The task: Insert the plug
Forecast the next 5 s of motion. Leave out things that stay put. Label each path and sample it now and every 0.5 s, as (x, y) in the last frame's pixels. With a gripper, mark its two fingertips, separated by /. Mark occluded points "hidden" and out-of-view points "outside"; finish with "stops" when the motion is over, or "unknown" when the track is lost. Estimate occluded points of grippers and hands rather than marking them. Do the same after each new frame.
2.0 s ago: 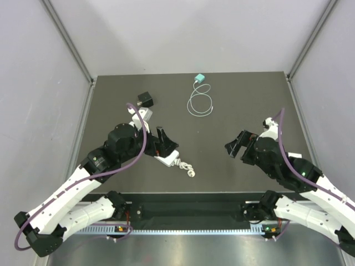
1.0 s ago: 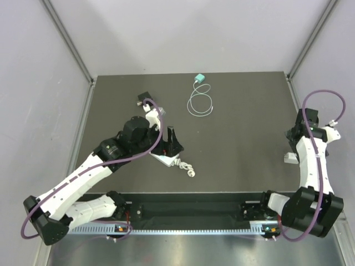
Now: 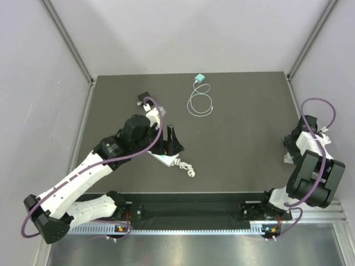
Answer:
white charger plug: (293, 158) (286, 151) (223, 128) (211, 142) (203, 155) (200, 156) (179, 135) (151, 129) (136, 128) stops
robot's left gripper: (169, 146)/(183, 148) (170, 149)/(184, 151) (179, 139)/(190, 141) (196, 137)/(197, 145) (200, 148)/(199, 154) (203, 152)/(203, 155) (178, 131)/(182, 135) (141, 131)/(147, 133) (132, 124)/(137, 126) (132, 127)/(137, 130) (131, 130)/(135, 133)
robot's right gripper: (287, 148)/(296, 163) (285, 150)/(288, 153) (221, 131)/(224, 130) (204, 158)/(204, 154) (205, 161)/(204, 156) (201, 160)/(201, 156) (206, 157)/(211, 143) (212, 160)/(219, 148) (213, 164)/(219, 151) (211, 166)/(217, 152) (212, 167)/(217, 153)

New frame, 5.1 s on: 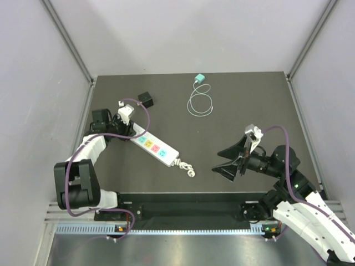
white charger plug: (134, 129) (135, 127) (136, 125) (137, 123) (138, 120) stops
robot's left gripper: (131, 130)/(135, 133) (131, 130)/(136, 133) (132, 128)/(136, 131) (134, 124)/(138, 128) (137, 121)/(140, 125) (140, 120)/(143, 124) (133, 126)/(144, 136) (134, 105)/(149, 114) (128, 90)/(146, 94) (123, 96)/(140, 93) (136, 92)/(146, 89)
robot's right gripper: (212, 167)/(217, 153) (212, 169)/(218, 154) (213, 170)/(220, 156) (214, 173)/(221, 158) (216, 175)/(223, 161) (216, 176)/(222, 161) (216, 175)/(223, 160) (215, 172)/(224, 159) (217, 167)/(228, 158) stops

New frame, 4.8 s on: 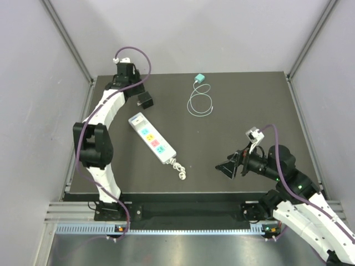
black cube adapter: (145, 100) (145, 100) (148, 100) (151, 100) (177, 100) (190, 108) (189, 97) (189, 98) (192, 107) (191, 115) (183, 110)
robot's left gripper: (132, 92)/(142, 89) (138, 94)/(151, 89) (139, 99)/(150, 95) (143, 100)/(153, 97) (171, 97)/(181, 96) (186, 108)/(189, 102) (188, 100)/(184, 89) (188, 101)/(184, 89) (189, 109)/(190, 100) (187, 114)/(190, 108) (179, 110)/(180, 101)
robot's right gripper: (216, 166)/(227, 157) (215, 164)/(226, 155) (218, 160)/(230, 150) (222, 156)/(234, 146) (223, 143)/(240, 140) (209, 124)/(225, 113) (201, 102)/(217, 86) (196, 113)/(209, 95) (197, 118)/(210, 101) (204, 121)/(218, 107) (196, 121)/(213, 113)

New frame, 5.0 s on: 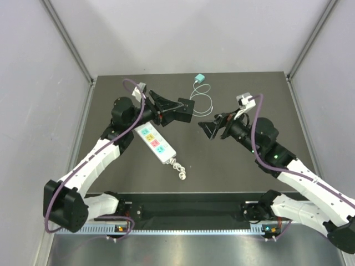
black cube adapter: (184, 110) (182, 99) (180, 97) (181, 98) (189, 105) (200, 123) (197, 157) (198, 167) (197, 169) (195, 168) (194, 168)
robot's left gripper: (181, 112)/(182, 104) (178, 101)/(177, 91) (177, 101)/(175, 92) (177, 105)/(176, 95) (183, 110)/(186, 100) (179, 129)/(188, 127) (175, 133)/(183, 144) (182, 141)/(185, 160) (188, 152)/(189, 169) (192, 157)/(192, 173) (193, 161)/(193, 172)
robot's right gripper: (199, 122)/(214, 115) (174, 116)/(194, 105) (168, 108)/(188, 97) (173, 102)/(188, 95) (181, 107)/(196, 99) (198, 124)/(209, 113) (194, 167)/(197, 152) (199, 173)/(200, 159) (198, 173)/(198, 160) (196, 172)/(195, 159) (195, 170)/(194, 158)

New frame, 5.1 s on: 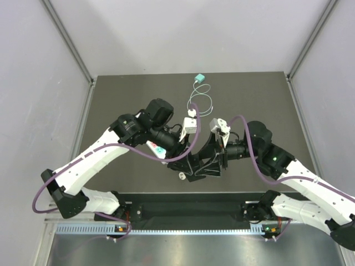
black cube adapter: (194, 168) (193, 165) (175, 150) (152, 130) (150, 128) (145, 128) (145, 129) (145, 129) (146, 130) (148, 133) (149, 134)
robot's left gripper: (193, 161)/(193, 173) (192, 158)/(192, 170) (175, 140)/(181, 151) (146, 125)/(155, 132) (141, 115)/(149, 122) (140, 123)/(148, 129) (140, 124)/(148, 131) (141, 124)/(148, 130) (142, 125)/(150, 132) (143, 130)/(151, 136) (145, 129)/(152, 136)
robot's right gripper: (195, 171)/(194, 159) (196, 164)/(198, 148) (213, 160)/(220, 139) (211, 164)/(219, 147) (210, 166)/(218, 149) (206, 167)/(213, 150) (207, 167)/(214, 150) (207, 167)/(214, 150) (207, 167)/(213, 150) (208, 168)/(214, 151) (209, 168)/(215, 151)

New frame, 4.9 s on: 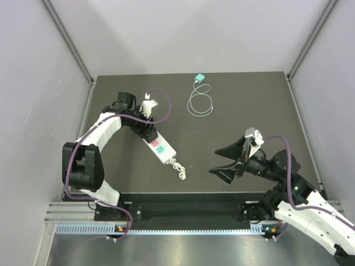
black cube adapter: (149, 134) (149, 135) (148, 128) (164, 121) (169, 122) (153, 128) (148, 134) stops
robot's left gripper: (145, 129)/(152, 136) (145, 130)/(152, 137) (142, 126)/(150, 132) (158, 119)/(165, 121) (165, 121)/(170, 121) (146, 123)/(155, 129) (144, 129)/(152, 135) stops

